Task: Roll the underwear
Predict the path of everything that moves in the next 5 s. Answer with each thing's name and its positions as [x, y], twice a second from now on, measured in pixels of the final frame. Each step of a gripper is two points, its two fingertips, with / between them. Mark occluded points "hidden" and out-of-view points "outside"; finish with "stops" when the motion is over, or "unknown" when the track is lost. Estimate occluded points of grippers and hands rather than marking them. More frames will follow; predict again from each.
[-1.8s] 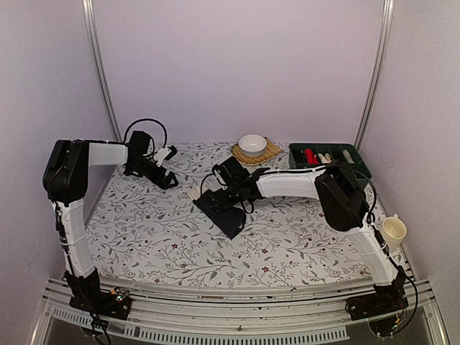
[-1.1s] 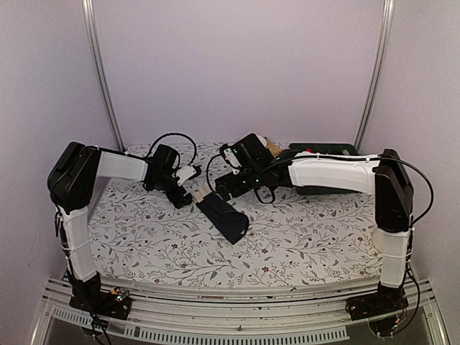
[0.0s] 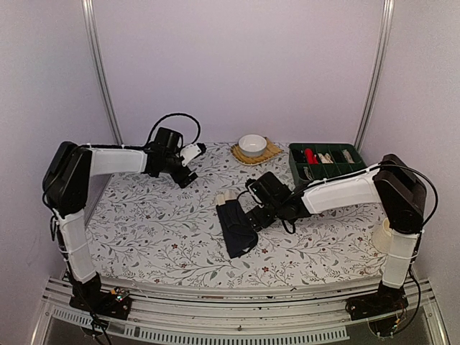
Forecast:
robot's left gripper: [182, 158]/[195, 178] [193, 193]/[195, 223] [210, 227]/[204, 254] [220, 241]/[213, 260] [223, 250]/[219, 259] [220, 256]/[220, 256] [222, 242]/[222, 242] [220, 244]/[220, 244] [219, 246]/[219, 246] [220, 238]/[217, 251] [198, 220]/[196, 245]
robot's right gripper: [252, 218]/[274, 202] [234, 237]/[253, 218] [234, 229]/[253, 208] [251, 232]/[269, 208] [248, 230]/[266, 205] [249, 239]/[264, 212] [247, 263]/[253, 233] [238, 263]/[241, 234] [231, 253]/[233, 238] [233, 250]/[233, 249] [222, 255]/[222, 254]

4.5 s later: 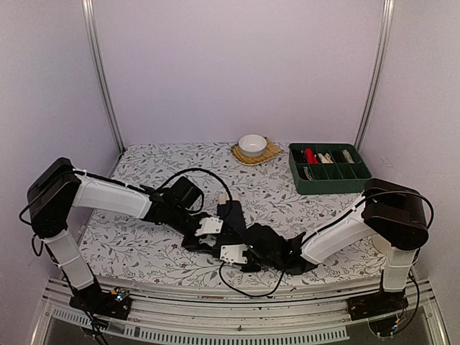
robot's left gripper: [220, 236]/[216, 253] [196, 221]/[195, 246] [184, 231]/[183, 248] [195, 253]/[190, 264] [205, 246]/[200, 254] [210, 248]/[205, 255] [212, 248]/[208, 253] [211, 250]/[211, 250] [214, 247]/[214, 248] [216, 252]/[216, 253] [220, 254]/[220, 255]
robot's right gripper: [232, 250]/[232, 249] [222, 255]/[222, 254] [216, 254]/[216, 253] [221, 254]/[222, 253] [221, 255]/[222, 254] [221, 255]/[222, 255] [221, 256]/[221, 256] [221, 257]/[221, 256] [229, 246]/[233, 234] [236, 255]/[240, 237] [248, 260]/[250, 242]

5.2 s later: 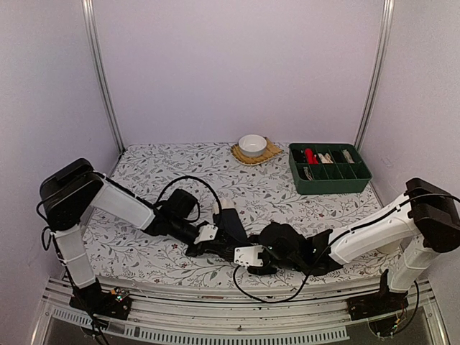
black underwear with cream waistband: [230, 229] [230, 230] [230, 229] [230, 229] [230, 227] [232, 226] [237, 230] [237, 232] [238, 235] [242, 240] [245, 244]
robot's left gripper: [224, 252]/[223, 253] [223, 253]/[223, 253] [223, 248]/[223, 249] [223, 248]/[223, 249] [223, 248]/[222, 249] [224, 239]/[221, 252] [215, 232]/[213, 251] [209, 238]/[205, 260] [217, 252]/[213, 270] [227, 250]/[225, 267] [235, 256]/[234, 271]
robot's right gripper: [243, 261]/[244, 242] [240, 262]/[240, 249] [237, 262]/[237, 249] [237, 254]/[237, 242] [234, 247]/[234, 246] [237, 249]/[237, 248] [232, 259]/[232, 258] [232, 259]/[232, 258] [232, 252]/[232, 251] [239, 263]/[240, 262] [241, 269]/[242, 269]

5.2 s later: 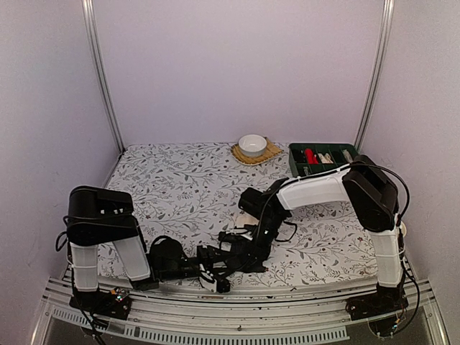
black underwear with cream waistband: [247, 247] [247, 247] [249, 243] [250, 241] [252, 239] [255, 236] [255, 231] [254, 225] stops
robot's left gripper: [235, 256]/[234, 270] [238, 255]/[236, 270] [241, 257]/[238, 271] [243, 256]/[240, 270] [243, 262]/[243, 262] [248, 260]/[248, 260] [247, 252]/[246, 252] [246, 246]/[246, 246] [245, 245]/[245, 245] [244, 245]/[244, 245] [236, 242]/[233, 251]
robot's right gripper: [245, 272]/[245, 271] [246, 269]/[246, 269] [248, 265]/[248, 265] [249, 263]/[249, 263] [250, 262]/[250, 261] [254, 247]/[257, 236] [265, 255]/[269, 239] [256, 254]/[259, 239] [252, 256]/[253, 244] [253, 249]/[253, 246] [254, 248]/[254, 246]

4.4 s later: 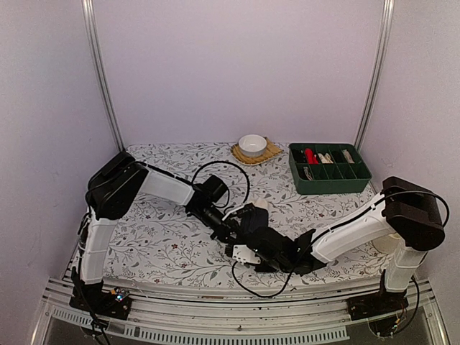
robot's left gripper: [244, 245]/[244, 245] [239, 243]/[236, 250] [228, 229]/[226, 243] [231, 233]/[228, 250] [234, 228]/[230, 242] [236, 236]/[233, 246] [236, 240]/[236, 240] [243, 240]/[243, 240] stops
robot's right gripper: [252, 249]/[253, 246] [253, 248]/[253, 247] [257, 243]/[257, 242] [247, 244]/[247, 243] [248, 241]/[249, 240] [249, 242]/[249, 241] [249, 243]/[249, 242] [254, 235]/[256, 230] [271, 237]/[276, 226] [263, 247]/[268, 233] [257, 247]/[259, 232]

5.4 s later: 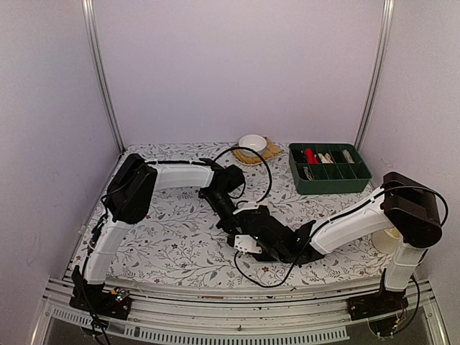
black underwear with cream waistband: [253, 224] [252, 224] [251, 227] [249, 229] [247, 231] [247, 232] [248, 233] [251, 233] [250, 232] [249, 230] [248, 228]
robot's left gripper: [245, 241]/[245, 242] [244, 240]/[242, 245] [226, 218]/[221, 234] [208, 220]/[201, 245] [226, 237]/[217, 257] [235, 233]/[228, 248] [233, 240]/[232, 244] [237, 244]/[236, 246] stops
robot's right gripper: [255, 245]/[257, 230] [256, 242]/[256, 240] [252, 244]/[252, 242] [246, 243]/[246, 242] [241, 248]/[241, 248] [243, 249]/[243, 248] [244, 249]/[244, 248] [253, 244]/[255, 238] [268, 247]/[272, 234] [261, 251]/[265, 236] [252, 252]/[253, 237]

